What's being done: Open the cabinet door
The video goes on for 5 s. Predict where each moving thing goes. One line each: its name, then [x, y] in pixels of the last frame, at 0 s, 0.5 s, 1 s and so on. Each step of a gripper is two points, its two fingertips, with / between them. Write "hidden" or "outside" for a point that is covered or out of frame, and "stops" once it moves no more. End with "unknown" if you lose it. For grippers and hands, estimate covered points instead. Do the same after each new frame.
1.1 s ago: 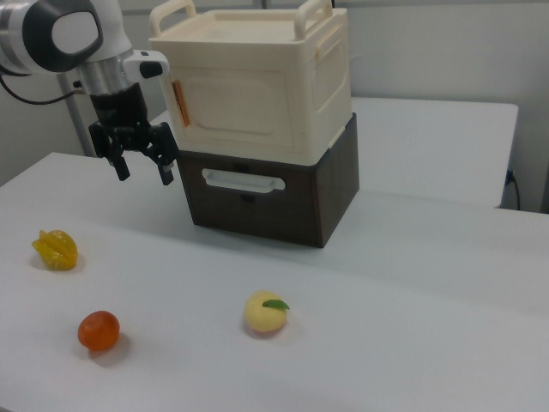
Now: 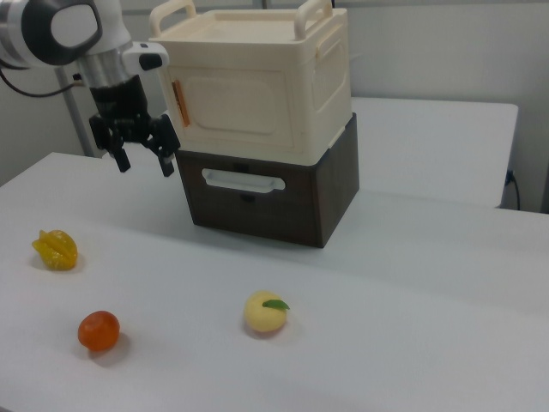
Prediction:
gripper: [169, 175]/[129, 172] [164, 135]/[128, 131] [180, 113]/[147, 107] [194, 111]/[164, 107] [192, 111]/[175, 110] [186, 106]/[172, 105] [183, 104]/[173, 104] [183, 104]/[178, 104] [181, 106]/[175, 106] [174, 114]/[168, 114] [163, 106]/[140, 105]

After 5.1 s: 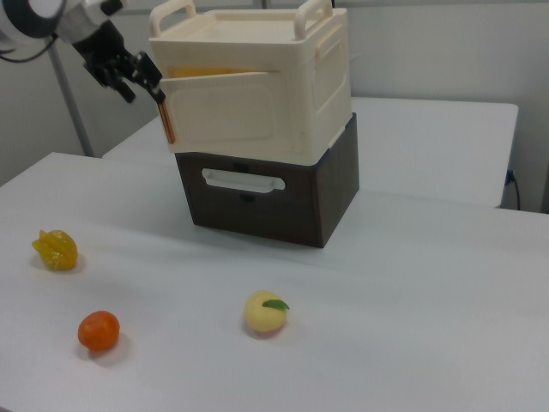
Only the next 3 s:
cream cabinet door with orange handle: [226, 114] [224, 115] [223, 117] [224, 124] [227, 132] [236, 137] [244, 142]
gripper: [162, 102]/[136, 101] [160, 65]/[127, 65] [170, 69]/[137, 68] [163, 92]/[131, 92] [149, 112]/[114, 115] [150, 150]/[114, 147] [146, 185]/[110, 180]

